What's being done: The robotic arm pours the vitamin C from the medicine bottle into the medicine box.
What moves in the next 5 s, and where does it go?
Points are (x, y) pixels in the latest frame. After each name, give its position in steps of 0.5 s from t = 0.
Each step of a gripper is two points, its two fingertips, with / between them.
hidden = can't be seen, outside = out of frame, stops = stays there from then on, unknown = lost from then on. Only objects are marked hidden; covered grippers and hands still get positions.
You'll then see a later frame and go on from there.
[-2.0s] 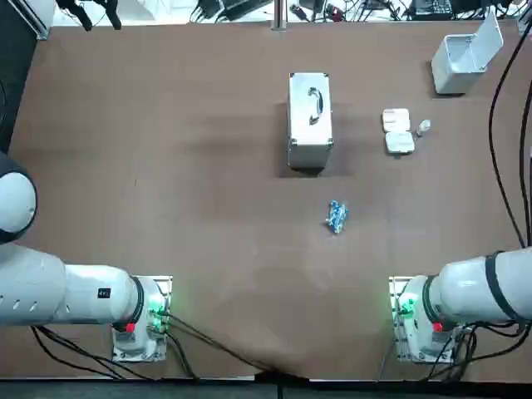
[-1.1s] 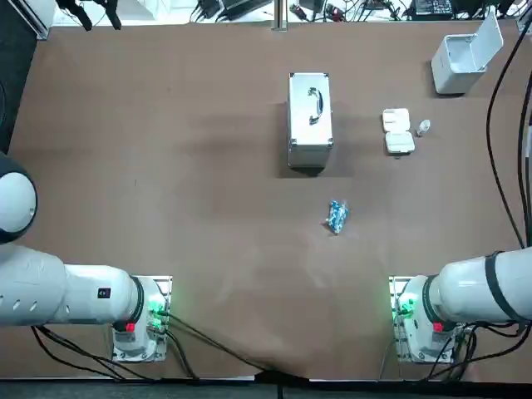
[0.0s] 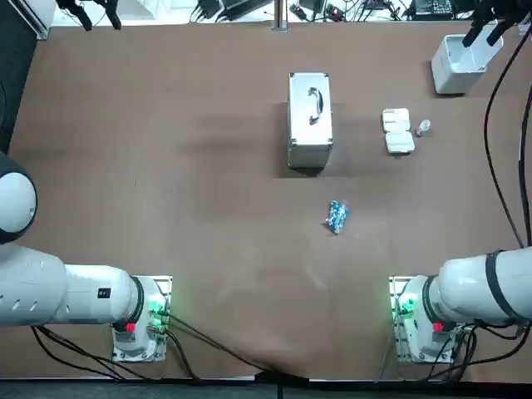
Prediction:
right gripper: (465, 45)/(490, 44) (460, 52)/(480, 47) (460, 68)/(470, 57) (454, 80)/(462, 64) (447, 91)/(453, 73) (442, 103)/(446, 83) (437, 119)/(441, 96) (429, 128)/(433, 104) (426, 135)/(429, 113) (424, 137)/(427, 116) (422, 136)/(426, 116)

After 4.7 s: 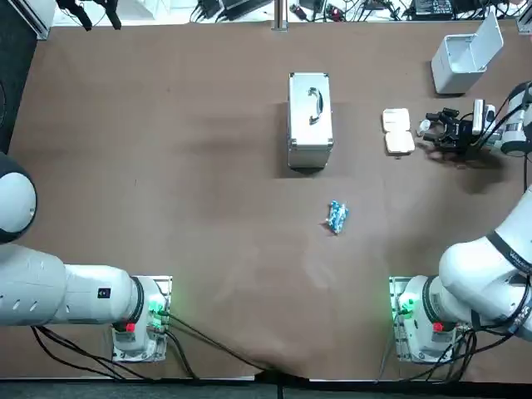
small white medicine bottle: (423, 128) (423, 128) (423, 128) (423, 128) (423, 128) (423, 127) (422, 125) (422, 122) (428, 113) (427, 103) (421, 98)
right gripper: (423, 137)/(426, 116) (421, 136)/(425, 116) (420, 134)/(424, 116) (419, 133)/(422, 116) (418, 134)/(421, 117) (417, 133)/(421, 118) (417, 130)/(420, 117) (416, 128)/(418, 114) (422, 120)/(424, 107) (422, 112)/(423, 99) (417, 107)/(419, 94)

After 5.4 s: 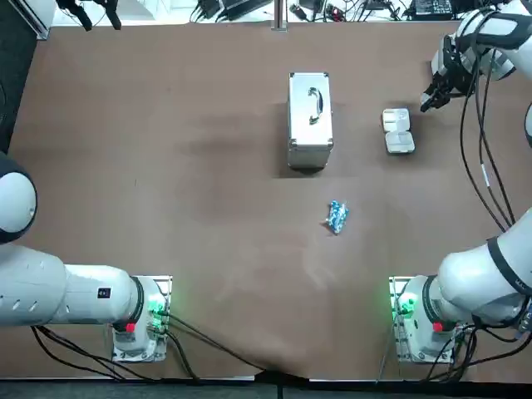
right gripper: (421, 110)/(423, 96) (422, 111)/(421, 96) (419, 110)/(418, 95) (420, 111)/(419, 96) (419, 112)/(418, 98) (413, 116)/(411, 102) (409, 121)/(407, 106) (407, 123)/(406, 109) (407, 125)/(406, 111) (407, 125)/(406, 111) (408, 119)/(406, 105)

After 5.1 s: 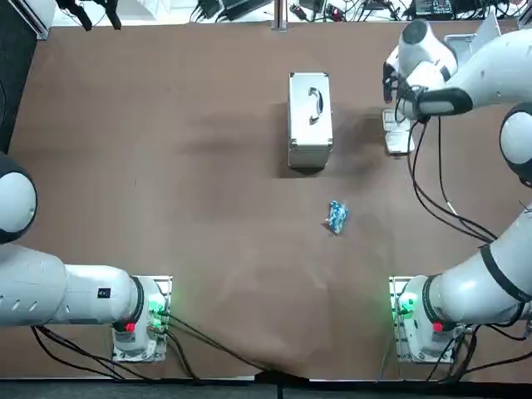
small white medicine bottle: hidden (411, 101) (413, 100) (420, 100) (427, 106) (427, 118) (423, 124) stops
right gripper: (408, 118)/(407, 104) (411, 112)/(410, 98) (410, 111)/(411, 96) (416, 110)/(418, 95) (422, 115)/(424, 100) (421, 125)/(424, 111) (418, 131)/(421, 117) (417, 133)/(421, 119) (415, 136)/(418, 121) (422, 129)/(426, 114) (431, 124)/(435, 109)

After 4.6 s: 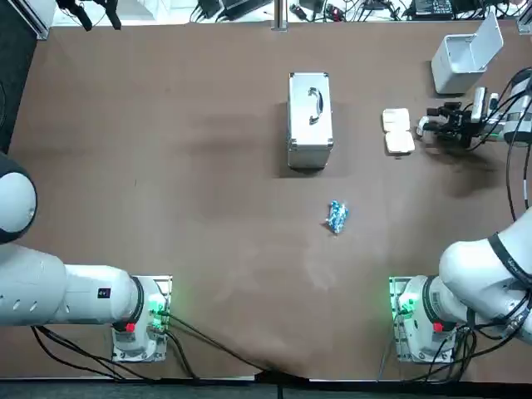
right gripper: (423, 127)/(427, 112) (433, 124)/(437, 109) (443, 120)/(446, 105) (447, 114)/(451, 100) (439, 101)/(447, 91) (439, 91)/(450, 83) (443, 82)/(458, 77) (447, 73)/(465, 71) (458, 50)/(479, 49) (465, 29)/(487, 27) (465, 23)/(487, 22)

